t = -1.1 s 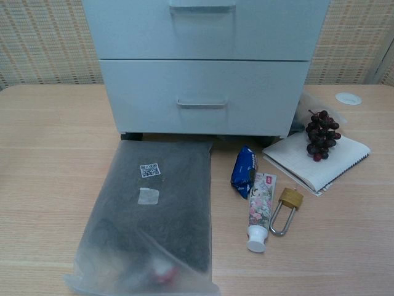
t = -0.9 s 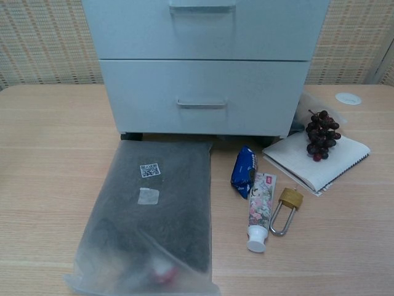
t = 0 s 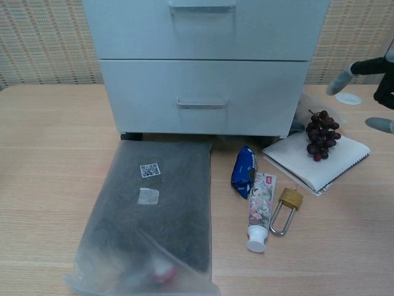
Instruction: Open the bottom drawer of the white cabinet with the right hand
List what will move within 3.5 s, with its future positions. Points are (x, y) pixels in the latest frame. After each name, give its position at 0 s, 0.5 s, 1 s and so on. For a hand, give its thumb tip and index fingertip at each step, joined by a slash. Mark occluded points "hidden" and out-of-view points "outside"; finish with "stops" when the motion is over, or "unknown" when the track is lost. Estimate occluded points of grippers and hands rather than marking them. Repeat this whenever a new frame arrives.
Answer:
white drawer with handle: (203, 94) (203, 94) (203, 94) (203, 95) (202, 102) (202, 110) (201, 119) (201, 121)
right robot hand: (366, 121)/(329, 92) (282, 117)/(248, 93) (249, 117)/(219, 97) (235, 124)/(207, 105) (238, 135)/(207, 115) (243, 149)/(207, 130) (243, 161)/(199, 140) (313, 109)/(265, 81)

